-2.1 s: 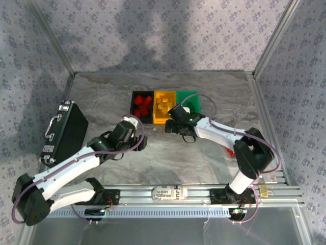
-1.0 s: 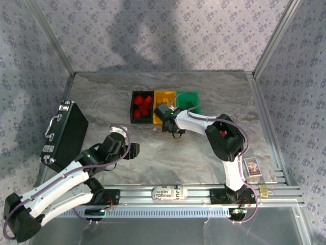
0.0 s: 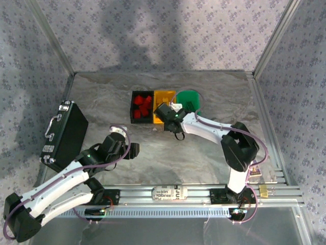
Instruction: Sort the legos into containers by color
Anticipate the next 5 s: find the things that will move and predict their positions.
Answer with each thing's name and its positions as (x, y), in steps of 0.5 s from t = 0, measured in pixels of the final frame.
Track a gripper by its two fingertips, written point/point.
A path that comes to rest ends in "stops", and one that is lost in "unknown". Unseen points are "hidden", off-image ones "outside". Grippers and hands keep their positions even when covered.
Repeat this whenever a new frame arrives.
robot's left gripper: (122, 144)/(137, 145) (122, 144)/(136, 146) (121, 144)/(136, 145) (120, 143)/(135, 145) (116, 139)/(132, 140) (104, 128)/(122, 130) (95, 132)/(113, 133) (94, 135)/(112, 136) (88, 134)/(107, 132) (84, 133)/(104, 129) (83, 130)/(102, 125)
robot's right gripper: (171, 125)/(181, 125) (183, 110)/(193, 112) (186, 97)/(197, 99) (182, 94)/(198, 97) (193, 97)/(210, 100) (212, 114)/(233, 116) (222, 130)/(243, 134) (227, 136)/(246, 141) (227, 135)/(246, 139) (225, 125)/(244, 129) (223, 122)/(242, 125)

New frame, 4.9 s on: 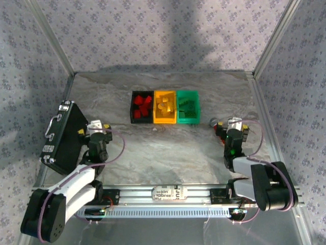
robot's left gripper: (84, 130)/(103, 126) (78, 133)/(97, 126) (83, 128)/(101, 122) (85, 127)/(103, 122) (95, 121)/(113, 121) (91, 115)/(108, 113) stops
robot's right gripper: (223, 123)/(241, 126) (221, 119)/(239, 121) (217, 117)/(235, 118) (217, 118)/(235, 118) (217, 117)/(235, 117) (220, 115)/(238, 117) stops

